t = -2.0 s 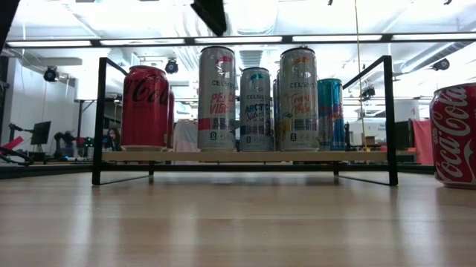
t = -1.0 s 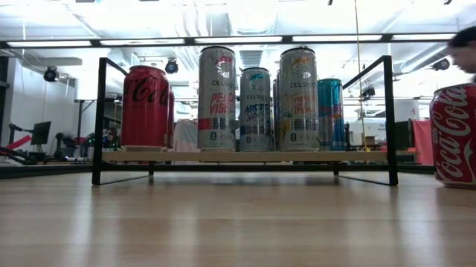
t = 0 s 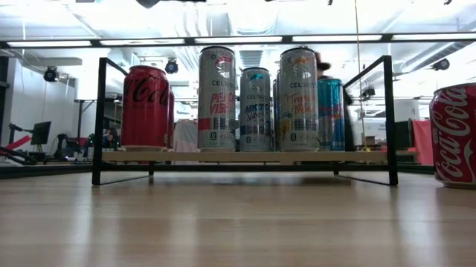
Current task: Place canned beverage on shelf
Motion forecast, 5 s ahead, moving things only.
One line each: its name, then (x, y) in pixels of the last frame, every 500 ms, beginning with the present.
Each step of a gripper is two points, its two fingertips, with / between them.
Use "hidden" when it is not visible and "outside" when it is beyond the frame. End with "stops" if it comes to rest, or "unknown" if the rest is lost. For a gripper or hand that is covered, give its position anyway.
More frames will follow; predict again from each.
robot's left gripper: outside (202, 25)/(202, 25) (206, 38)/(206, 38) (207, 42)/(207, 42) (205, 47)/(205, 47) (203, 50)/(203, 50) (203, 53)/(203, 53) (203, 54)/(203, 54) (205, 28)/(205, 28) (208, 42)/(208, 42) (208, 44)/(208, 44)
robot's right gripper: (263, 1)/(263, 1) (245, 27)/(245, 27) (237, 51)/(237, 51) (233, 61)/(233, 61) (231, 60)/(231, 60) (230, 42)/(230, 42) (223, 51)/(223, 51) (223, 50)/(223, 50) (229, 39)/(229, 39) (231, 47)/(231, 48) (232, 50)/(232, 50)

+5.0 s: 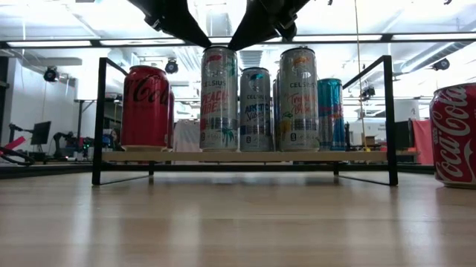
robot's left gripper: (208, 44)/(208, 44) (209, 44)/(209, 44) (209, 37)/(209, 37) (194, 40)/(194, 40) (194, 40)/(194, 40) (194, 38)/(194, 38) outside outside stops
robot's right gripper: (232, 50)/(232, 50) (233, 52)/(233, 52) (229, 54)/(229, 54) (238, 54)/(238, 54) (235, 64)/(235, 64) (237, 53)/(237, 53) (242, 12)/(242, 12) (353, 26)/(353, 26) (463, 52)/(463, 52) (456, 53)/(460, 54) (439, 55)/(465, 58)

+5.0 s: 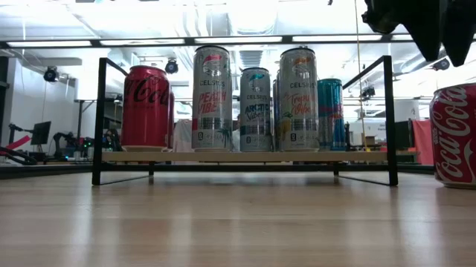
robot's left gripper: outside outside outside outside (183, 10)/(183, 10) outside outside outside outside stops
robot's right gripper: (439, 55)/(465, 58) (426, 52)/(452, 55) (352, 27)/(366, 41) (275, 12)/(275, 12) (257, 49)/(257, 49) (275, 60)/(275, 60) (274, 58)/(274, 58) (284, 66)/(284, 66) (281, 72)/(281, 72) (284, 78)/(284, 78) (291, 80)/(292, 80)

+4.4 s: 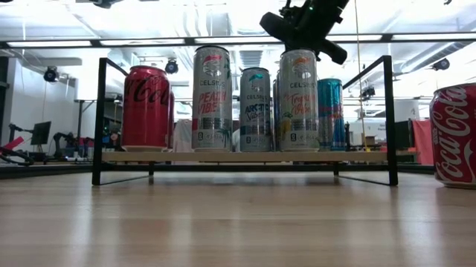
robot's right gripper: (284, 78)/(284, 78) (290, 80)/(290, 80) (284, 69)/(284, 69) (283, 70)/(283, 70) (288, 72)/(288, 72) (278, 45)/(278, 45) (296, 56)/(296, 56) (294, 52)/(294, 52) (285, 54)/(285, 54) (284, 71)/(284, 71) (287, 70)/(287, 70)

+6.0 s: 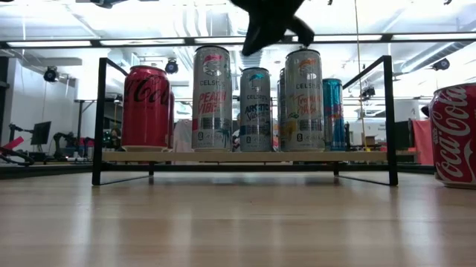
silver and blue Celsius Arctic Vibe can: (255, 110) (254, 109) (252, 109) (252, 109) (256, 108) (257, 107) (260, 104) (264, 101) stops
robot's left gripper: outside outside outside outside outside outside outside outside outside outside (242, 14)/(242, 14)
robot's right gripper: (246, 55)/(246, 55) (242, 69)/(242, 69) (241, 62)/(241, 62) (243, 69)/(243, 69) (251, 73)/(251, 73) (251, 71)/(251, 71) (263, 59)/(263, 59) (262, 54)/(262, 54) (262, 54)/(262, 54) (260, 34)/(260, 34) (271, 47)/(271, 47)

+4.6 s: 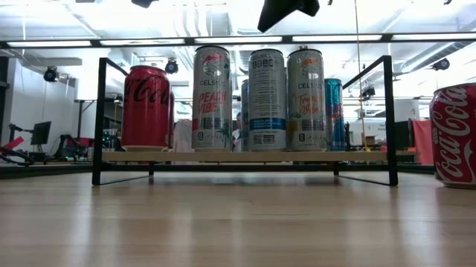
robot's left gripper: outside (253, 22)/(253, 22) (262, 44)/(262, 44) (262, 44)/(262, 44) (258, 47)/(258, 47) (255, 42)/(255, 42) (261, 42)/(261, 42) (255, 49)/(255, 49) (254, 50)/(254, 50) (262, 52)/(262, 52) (255, 57)/(255, 57)
robot's right gripper: (262, 31)/(262, 31) (271, 49)/(271, 49) (268, 56)/(268, 56) (265, 64)/(265, 64) (268, 65)/(268, 65) (269, 64)/(269, 64) (267, 61)/(267, 61) (267, 62)/(267, 62) (269, 58)/(269, 58) (266, 62)/(266, 62) (266, 61)/(266, 61)

